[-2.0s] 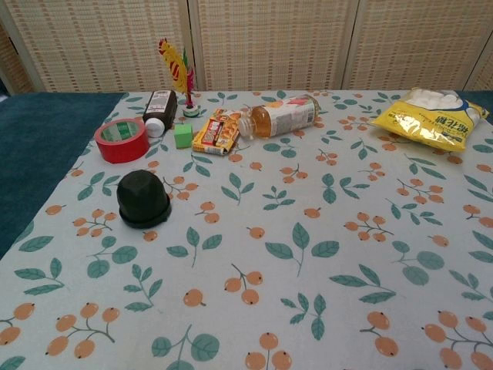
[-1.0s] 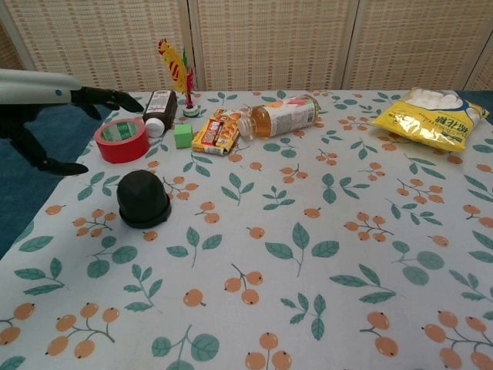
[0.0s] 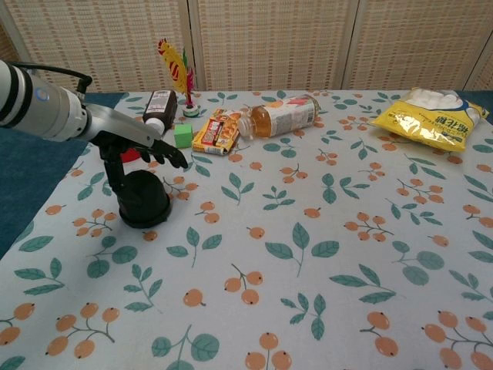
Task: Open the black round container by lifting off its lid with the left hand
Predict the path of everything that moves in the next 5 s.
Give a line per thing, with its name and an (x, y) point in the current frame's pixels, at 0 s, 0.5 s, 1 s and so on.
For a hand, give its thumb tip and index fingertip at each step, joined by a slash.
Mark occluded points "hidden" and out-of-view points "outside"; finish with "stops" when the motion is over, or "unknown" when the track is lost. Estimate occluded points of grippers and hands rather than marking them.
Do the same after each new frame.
black dome lid: (143, 197) (143, 197) (137, 199) (136, 201) (123, 193) (74, 37) (123, 185) (127, 49) (96, 115) (160, 130) (123, 193)
black round container base: (145, 209) (145, 209) (141, 211) (140, 214) (129, 204) (95, 54) (133, 197) (145, 65) (106, 126) (172, 145) (130, 205)
left robot hand: (137, 207)/(187, 166) (132, 216)/(182, 182) (128, 219)/(163, 193) (128, 224)/(163, 196) (115, 214)/(151, 183) (68, 67)/(115, 17) (112, 208)/(157, 172) (126, 79)/(163, 32) (89, 136)/(122, 101) (148, 158)/(196, 116) (112, 214)/(155, 181)

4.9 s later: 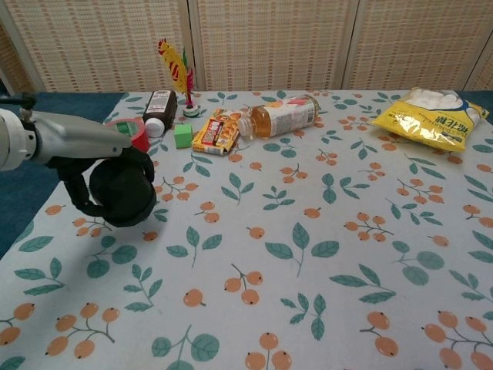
black dome lid: (122, 190) (129, 205) (128, 208) (128, 208) (128, 208) (127, 208) (136, 195) (102, 179) (81, 190) stops
black round container base: (129, 203) (135, 216) (132, 220) (132, 219) (132, 219) (131, 219) (138, 217) stops
left robot hand: (110, 211)/(153, 180) (118, 224)/(167, 185) (115, 228)/(167, 188) (122, 229)/(174, 181) (116, 224)/(168, 176) (107, 218)/(155, 167) (116, 206)/(158, 148) (82, 189)/(121, 134) (61, 201)/(97, 151) (62, 190)/(102, 140) outside

